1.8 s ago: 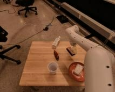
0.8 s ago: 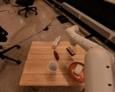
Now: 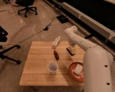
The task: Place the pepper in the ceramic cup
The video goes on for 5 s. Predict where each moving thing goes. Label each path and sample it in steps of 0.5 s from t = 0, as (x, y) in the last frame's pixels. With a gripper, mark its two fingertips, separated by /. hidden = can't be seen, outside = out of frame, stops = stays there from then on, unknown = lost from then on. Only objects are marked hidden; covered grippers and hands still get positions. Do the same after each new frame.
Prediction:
robot's right gripper: (73, 53)/(70, 45) (72, 54)/(69, 46) (70, 54)/(67, 46) (69, 55)/(66, 47) (68, 54)/(66, 48) (68, 54)/(66, 49) (66, 52)/(66, 50) (65, 52)/(65, 50) (64, 52)/(64, 50) (64, 52)/(63, 50) (63, 52)/(62, 50)

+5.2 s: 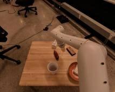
robot's right gripper: (63, 52)/(62, 50) (61, 53)/(60, 51) (59, 53)/(59, 51) (61, 55)/(59, 50) (59, 56)/(58, 49) (58, 57)/(57, 50) (57, 58)/(56, 52) (57, 58)/(56, 52) (57, 59)/(56, 53) (57, 56)/(56, 54) (56, 55)/(56, 53)

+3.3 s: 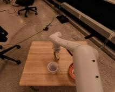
dark red pepper: (56, 55) (56, 56) (56, 56) (56, 56) (55, 57) (55, 57) (55, 58) (55, 58) (54, 58) stops
robot's right gripper: (57, 58)/(56, 52) (57, 59)/(56, 52) (57, 58)/(56, 54) (57, 56)/(56, 54) (56, 55)/(56, 52) (55, 55)/(54, 52) (54, 56)/(53, 53) (53, 56)/(52, 54) (52, 58)/(52, 55) (53, 60)/(52, 58) (53, 62)/(52, 59)

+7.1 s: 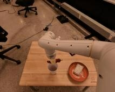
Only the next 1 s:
dark red pepper: (54, 61) (54, 63) (53, 66)
robot's right gripper: (54, 66)/(51, 57) (53, 66)/(51, 60) (54, 69)/(50, 58)

